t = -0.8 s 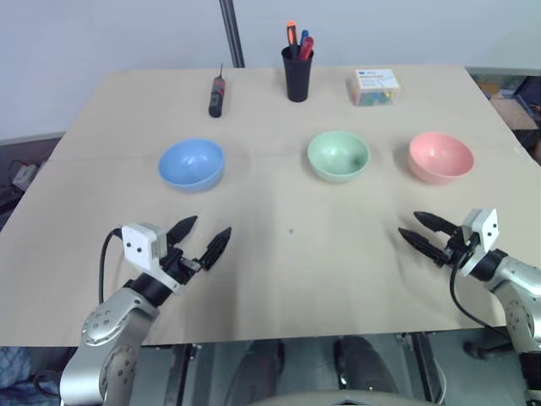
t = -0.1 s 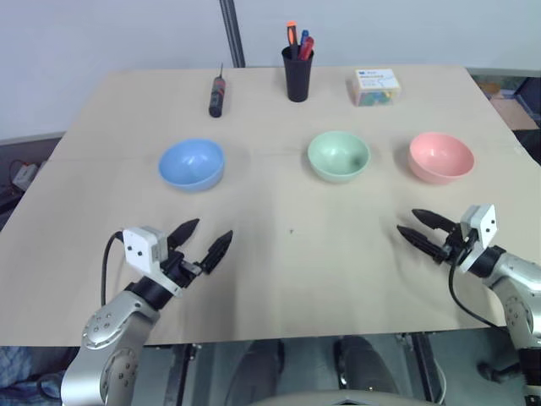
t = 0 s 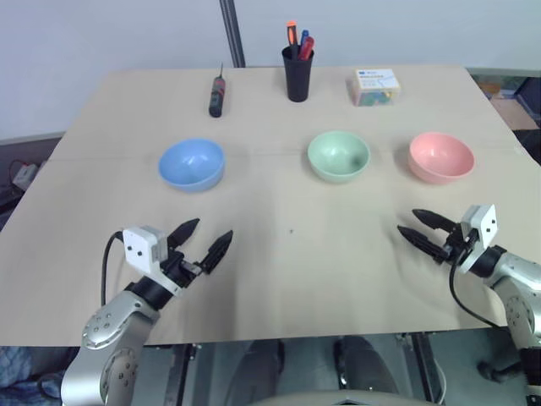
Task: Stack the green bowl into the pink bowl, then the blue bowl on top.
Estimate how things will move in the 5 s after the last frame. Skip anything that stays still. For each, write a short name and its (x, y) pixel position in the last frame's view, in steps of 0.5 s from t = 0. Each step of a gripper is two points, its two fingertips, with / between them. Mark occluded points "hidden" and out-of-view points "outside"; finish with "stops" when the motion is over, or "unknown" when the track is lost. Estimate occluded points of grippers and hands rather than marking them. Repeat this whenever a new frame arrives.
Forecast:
pink bowl: (440, 157) (440, 157) (439, 156) (411, 171) (364, 196) (318, 222) stops
green bowl: (338, 156) (338, 156) (338, 156) (338, 156) (338, 156) (338, 156) (338, 156) (337, 156) (339, 151) (325, 149) (324, 177)
left gripper: (200, 218)/(232, 230) (227, 220)/(254, 245) (234, 221)/(260, 248) (236, 221)/(262, 250) (235, 222)/(259, 251) (234, 223)/(257, 253) (219, 209)/(245, 235) (204, 195)/(233, 217) (203, 191)/(232, 217) (209, 190)/(236, 216) (205, 179)/(234, 200)
right gripper: (412, 210)/(397, 225) (430, 179)/(413, 198) (423, 168)/(410, 182) (396, 181)/(388, 197) (356, 210)/(353, 232) (315, 239)/(319, 266) (322, 192)/(320, 227) (329, 151)/(319, 181) (331, 162)/(325, 174) (333, 170)/(317, 187) (359, 163)/(344, 187)

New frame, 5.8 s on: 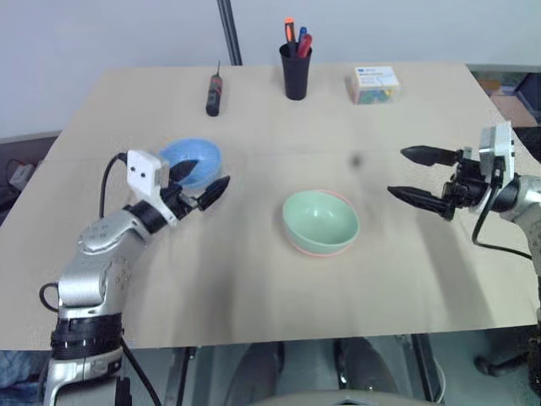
blue bowl: (191, 164) (191, 164) (186, 158) (234, 141) (314, 131) (330, 174) (325, 210) stops
left gripper: (199, 161)/(230, 176) (194, 159)/(222, 174) (203, 166)/(215, 171) (246, 151)/(259, 157) (316, 150)/(330, 162) (320, 178)/(333, 196) (287, 134)/(301, 163) (215, 182)/(236, 202) (193, 198)/(215, 219) (194, 190)/(216, 211) (197, 189)/(219, 210)
right gripper: (400, 151)/(387, 188) (385, 155)/(377, 200) (380, 157)/(372, 205) (385, 161)/(378, 207) (387, 161)/(381, 207) (392, 165)/(385, 209) (409, 171)/(398, 210) (433, 189)/(421, 224) (444, 192)/(432, 226) (443, 184)/(431, 220) (441, 179)/(429, 216)

